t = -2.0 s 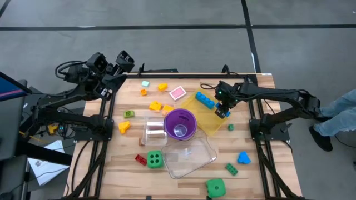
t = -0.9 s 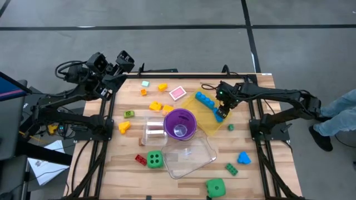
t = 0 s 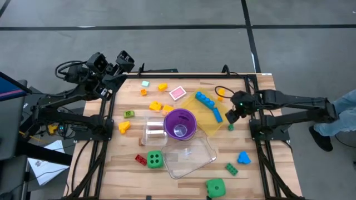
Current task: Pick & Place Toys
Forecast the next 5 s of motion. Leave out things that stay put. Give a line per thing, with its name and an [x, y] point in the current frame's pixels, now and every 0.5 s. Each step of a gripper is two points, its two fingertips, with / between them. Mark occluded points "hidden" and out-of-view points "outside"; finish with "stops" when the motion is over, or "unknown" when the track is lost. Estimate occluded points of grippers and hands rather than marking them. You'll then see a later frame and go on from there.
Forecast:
blue triangular block: [244, 158] [244, 158] [244, 158] [244, 158] hidden hidden hidden hidden hidden [241, 137] [236, 123]
robot's right gripper: [227, 117]/[231, 115] [227, 119]/[231, 116] [238, 141]/[244, 139] [242, 158]/[252, 154] [241, 161]/[251, 156] [239, 161]/[249, 156] [239, 162]/[248, 157] [238, 163]/[248, 158] [238, 162]/[247, 158] [237, 150]/[246, 146] [230, 124]/[238, 121]

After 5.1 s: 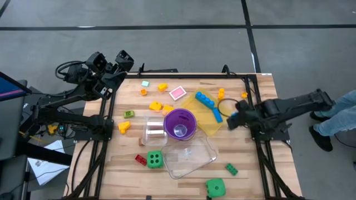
blue triangular block: [234, 118] [223, 109] [220, 113] stops
robot's left gripper: [133, 62]/[126, 72] [133, 62]/[126, 72] [133, 63]/[127, 72] [133, 63]/[127, 72] [133, 63]/[127, 72] [133, 62]/[127, 72] [133, 62]/[127, 72] [135, 61]/[130, 71] [123, 53]/[113, 73] [126, 71]/[106, 94] [135, 103]/[116, 123]
robot's right gripper: [228, 121]/[236, 117] [217, 113]/[224, 109] [216, 116]/[222, 111] [217, 116]/[224, 111] [218, 116]/[226, 110] [218, 110]/[227, 106] [220, 98]/[225, 95] [224, 95]/[227, 91] [223, 95]/[227, 91] [223, 95]/[227, 91] [223, 101]/[225, 97]

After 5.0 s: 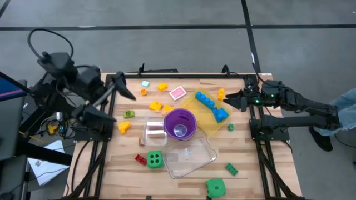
robot's left gripper: [135, 103]/[116, 123] [152, 130]/[144, 151] [156, 151]/[155, 170] [154, 155]/[153, 174] [151, 158]/[150, 176] [153, 153]/[154, 170] [155, 149]/[156, 166] stops
robot's right gripper: [223, 101]/[225, 97] [226, 107]/[226, 102] [236, 106]/[233, 101] [240, 106]/[236, 100] stops

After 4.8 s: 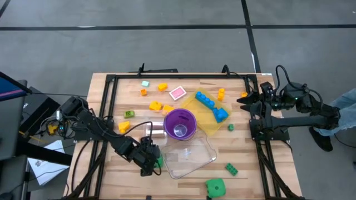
green foam die: [155, 159] [155, 159] [155, 160] [156, 160] [157, 161] [163, 163] [170, 164] [176, 165] [178, 163] [181, 160] [179, 156]
robot's left gripper: [155, 151]/[155, 167] [155, 151]/[155, 167] [155, 153]/[156, 169] [155, 153]/[156, 169] [154, 156]/[155, 171] [151, 161]/[151, 175] [162, 158]/[161, 172] [180, 158]/[181, 174] [186, 157]/[191, 172] [179, 153]/[186, 167] [176, 149]/[185, 163]

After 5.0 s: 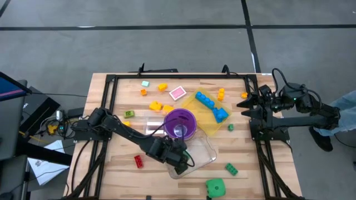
green foam die: [179, 156] [178, 157] [179, 157] [180, 158] [185, 158] [186, 158] [185, 161] stops
robot's left gripper: [176, 149]/[185, 163] [174, 151]/[182, 165] [176, 150]/[185, 163] [177, 150]/[185, 163] [182, 150]/[189, 164] [183, 149]/[189, 164] [184, 155]/[190, 170] [184, 153]/[190, 169] [182, 150]/[189, 166] stops
robot's right gripper: [240, 113]/[236, 106] [240, 113]/[236, 106] [240, 113]/[236, 106] [240, 114]/[236, 107] [236, 123]/[232, 116] [218, 147]/[212, 139] [201, 152]/[201, 151] [192, 158]/[192, 158] [185, 162]/[185, 162] stops

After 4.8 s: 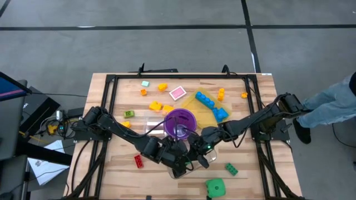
green foam die: [182, 160] [184, 161] [186, 161] [190, 162] [190, 162] [193, 159] [196, 157] stops
robot's left gripper: [181, 148]/[188, 164] [182, 147]/[189, 162] [182, 150]/[188, 166] [182, 156]/[187, 172] [184, 168]/[184, 169] [183, 167]/[183, 167] [191, 161]/[191, 161] [195, 157]/[195, 157] [196, 159]/[196, 159] [187, 125]/[187, 125] [182, 128]/[182, 128]
robot's right gripper: [183, 160]/[183, 160] [185, 159]/[185, 159] [187, 159]/[187, 159] [197, 152]/[197, 152] [213, 143]/[213, 143] [221, 142]/[221, 142] [222, 143]/[222, 143] [222, 143]/[222, 143] [223, 144]/[223, 144] [225, 141]/[225, 141] [225, 140]/[225, 140]

